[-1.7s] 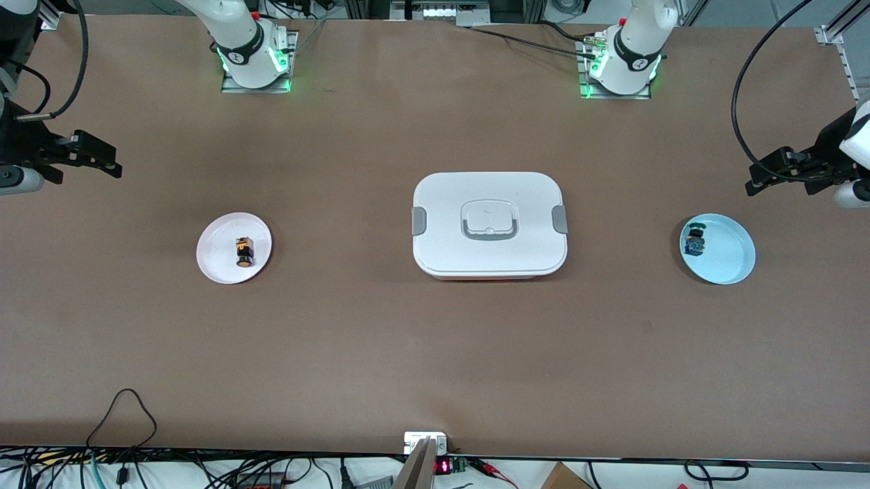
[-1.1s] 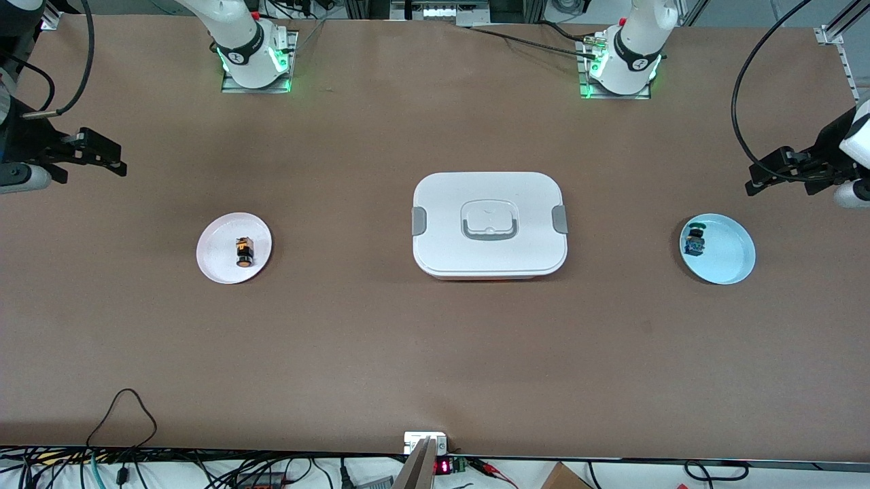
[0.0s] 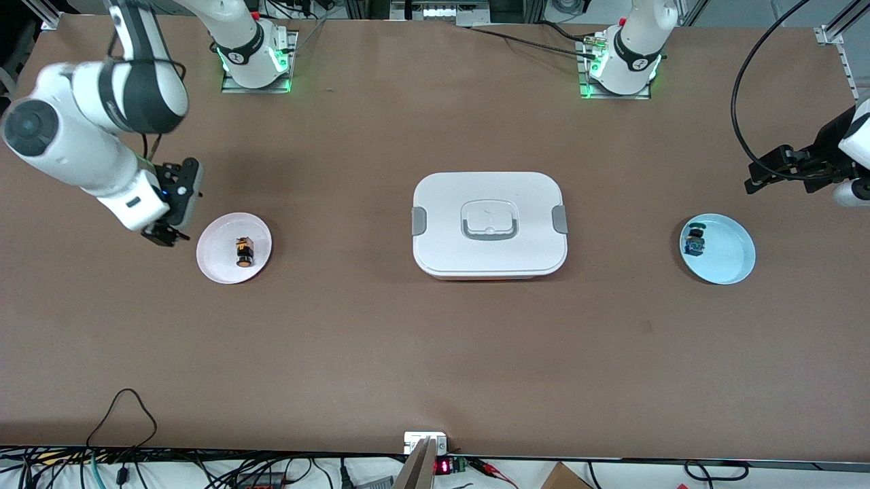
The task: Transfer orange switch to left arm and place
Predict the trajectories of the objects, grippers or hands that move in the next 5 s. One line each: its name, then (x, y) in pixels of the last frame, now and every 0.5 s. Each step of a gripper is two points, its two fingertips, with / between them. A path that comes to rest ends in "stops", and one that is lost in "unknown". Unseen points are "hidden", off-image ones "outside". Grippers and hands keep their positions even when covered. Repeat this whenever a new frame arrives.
orange and black switch: (245, 253) (245, 253) (245, 253) (245, 253) (245, 253) (245, 253) (245, 253) (245, 253) (245, 253) hidden (205, 234)
robot's right gripper: (185, 238)/(197, 199) (216, 260)/(215, 224) (238, 270)/(234, 236) (243, 271)/(239, 237) (242, 271)/(237, 237) (243, 270)/(240, 237) (242, 268)/(240, 235) (242, 268)/(240, 236) (248, 267)/(246, 241) (237, 269)/(237, 243) (210, 254)/(210, 223)

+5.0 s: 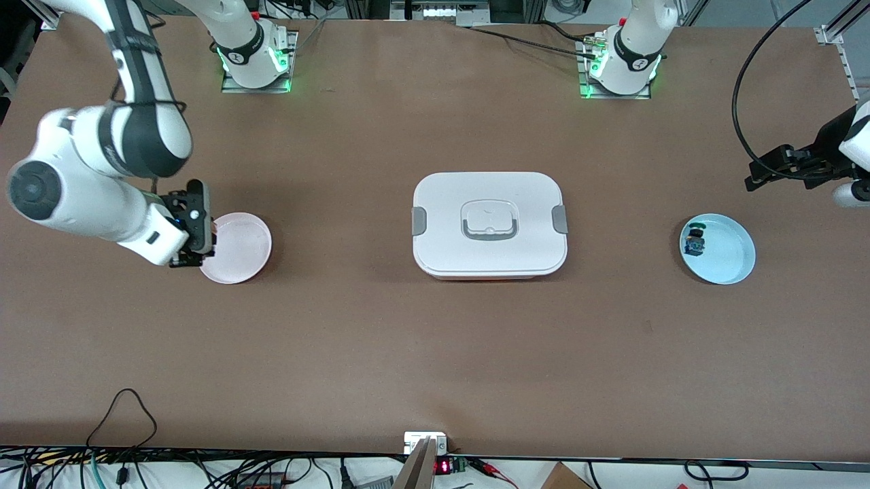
orange and black switch: (205, 234) (166, 211) (216, 209) (309, 204) (404, 198) (478, 193) (495, 191) (508, 189) (505, 192) stops
robot's left gripper: (748, 186)/(802, 184) (744, 185)/(797, 184) (716, 189)/(767, 189) (684, 184)/(731, 188) (658, 172)/(684, 183) (639, 177)/(648, 188) (606, 182)/(600, 193) (574, 191)/(561, 199) (545, 196)/(527, 202) (527, 202)/(511, 207) (512, 196)/(498, 201)
robot's right gripper: (208, 252)/(207, 221) (161, 231)/(164, 194) (221, 229)/(222, 193) (321, 224)/(317, 185) (431, 232)/(431, 191) (490, 211)/(492, 170) (501, 214)/(504, 173) (508, 210)/(511, 170) (506, 214)/(509, 173) (503, 217)/(506, 177) (501, 219)/(504, 179)

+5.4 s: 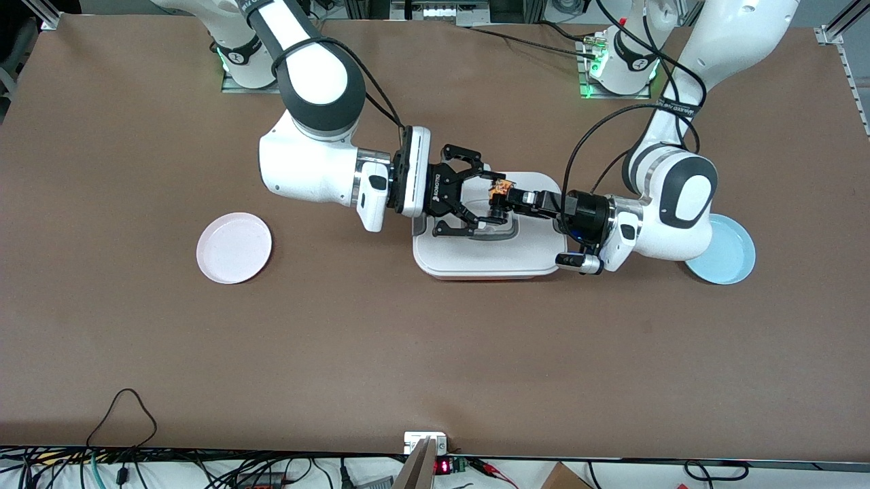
orange and black switch: (499, 198) (499, 198) (502, 198) (502, 198) (523, 203) (553, 210) (585, 217) (667, 210) (714, 205) (742, 210) (769, 220)
robot's left gripper: (506, 194)/(494, 199) (495, 178)/(488, 183) (495, 175)/(489, 178) (495, 175)/(489, 178) (501, 180)/(496, 183) (514, 188)/(508, 191) (576, 191)/(571, 196) (651, 183)/(650, 188) (705, 181)/(709, 187) (730, 182)/(736, 192) (771, 200)/(778, 214)
robot's right gripper: (500, 220)/(504, 180) (501, 220)/(504, 180) (502, 218)/(505, 178) (502, 218)/(505, 178) (482, 237)/(489, 183) (453, 231)/(455, 174) (331, 200)/(318, 141) (191, 173)/(180, 116) (85, 141)/(114, 96) (88, 174)/(135, 147) (90, 200)/(139, 181)

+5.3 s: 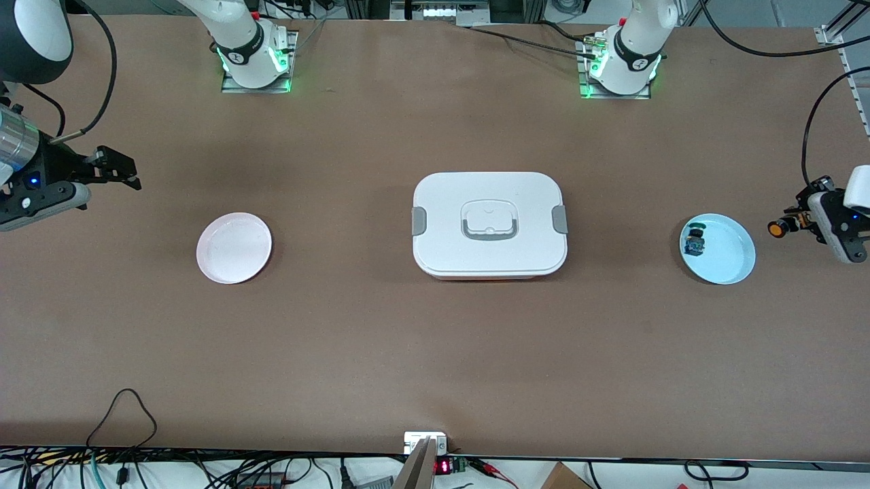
orange and black switch: (784, 225) (777, 242) (763, 252) (747, 249) (738, 243) (727, 239) stops
robot's left gripper: (788, 212)/(795, 226) (786, 235)/(791, 249) (776, 249)/(778, 263) (750, 246)/(752, 259) (752, 241)/(752, 254) (738, 233)/(737, 246) (734, 226)/(735, 250) (760, 215)/(761, 252) (790, 221)/(797, 264) (825, 217)/(855, 265) (766, 203)/(813, 243)
robot's right gripper: (87, 204)/(137, 186) (92, 203)/(142, 189) (95, 203)/(146, 191) (96, 207)/(148, 195) (97, 213)/(148, 201) (98, 214)/(150, 203) (100, 215)/(151, 203) (115, 213)/(166, 204) stops

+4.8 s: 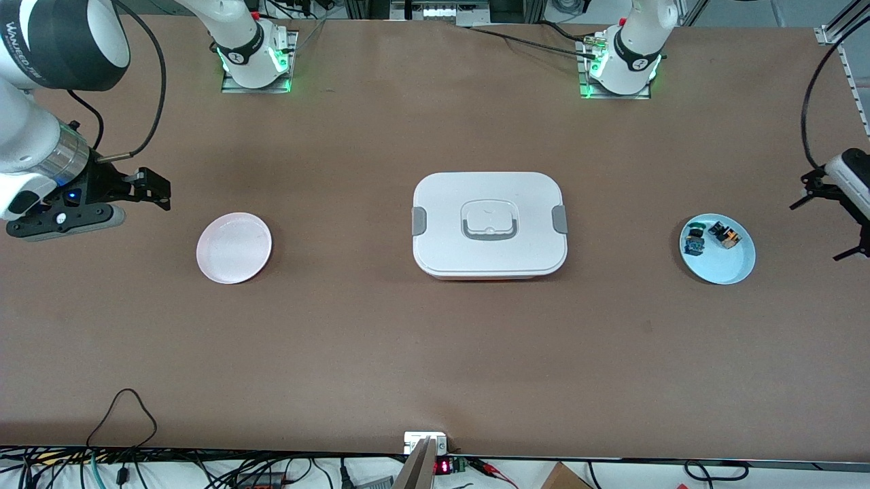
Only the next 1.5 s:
robot's left gripper: (794, 209)/(834, 255) (732, 199)/(786, 221) (720, 188)/(772, 189) (733, 185)/(786, 185)

